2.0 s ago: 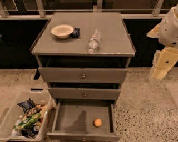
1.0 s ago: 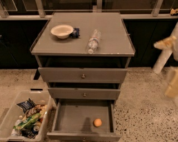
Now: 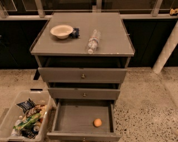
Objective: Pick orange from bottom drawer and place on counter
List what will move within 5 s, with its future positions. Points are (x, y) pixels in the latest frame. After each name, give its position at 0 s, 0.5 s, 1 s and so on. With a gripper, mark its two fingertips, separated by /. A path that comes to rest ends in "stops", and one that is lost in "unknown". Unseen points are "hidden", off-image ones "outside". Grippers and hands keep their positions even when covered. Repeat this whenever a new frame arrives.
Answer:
robot gripper: outside outside outside outside outside (137, 134)/(134, 141) (138, 133)/(134, 141) (134, 121)/(130, 139) (131, 109)/(127, 136) (134, 106)/(129, 132) (134, 105)/(129, 131)

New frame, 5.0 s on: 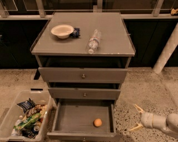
robot gripper: (134, 105)/(129, 131) (126, 102)/(120, 126) (120, 102)/(113, 125) (113, 103)/(109, 127) (106, 104)/(105, 130) (105, 105)/(104, 130) (103, 108)/(101, 132) (99, 108)/(98, 130) (97, 105)/(96, 126) (99, 103)/(98, 123) (98, 104)/(97, 125)

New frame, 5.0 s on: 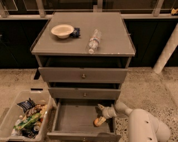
orange: (98, 122) (98, 121) (99, 120) (99, 120) (99, 120) (99, 120) (99, 119) (99, 119) (101, 119) (104, 120) (113, 121)
robot gripper: (98, 104)/(97, 125) (97, 107)/(96, 125) (96, 110)/(96, 126) (98, 107)/(97, 128) (99, 108)/(97, 130) (99, 111)/(97, 129) (97, 114)/(96, 125) (98, 114)/(97, 125) (99, 115)/(98, 125) (103, 115)/(101, 125) (112, 116)/(110, 127)

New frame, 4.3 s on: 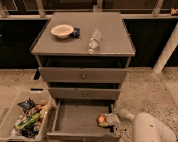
orange: (102, 120) (110, 121) (119, 122) (126, 121) (131, 115) (130, 112) (132, 107) (135, 99) (135, 85) (135, 73) (139, 65)
robot gripper: (100, 115)/(99, 125) (109, 116)/(107, 126) (119, 117)/(115, 128) (126, 115)/(122, 127) (130, 108)/(126, 121) (130, 105)/(125, 118) (131, 99)/(126, 114) (134, 89)/(129, 106) (134, 74)/(128, 92) (132, 61)/(127, 79) (136, 53)/(131, 72)

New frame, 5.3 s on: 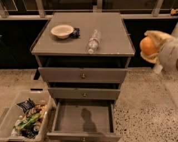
orange: (150, 46) (161, 38) (160, 34) (149, 28) (132, 24) (121, 23) (118, 26) (109, 32) (105, 34) stops
robot gripper: (145, 33)/(141, 54) (156, 27)/(153, 47) (154, 23)/(153, 42) (143, 18)/(143, 36) (126, 15)/(128, 32) (114, 16)/(119, 31) (111, 20)/(116, 34) (103, 26)/(108, 39) (99, 29)/(105, 41) stops

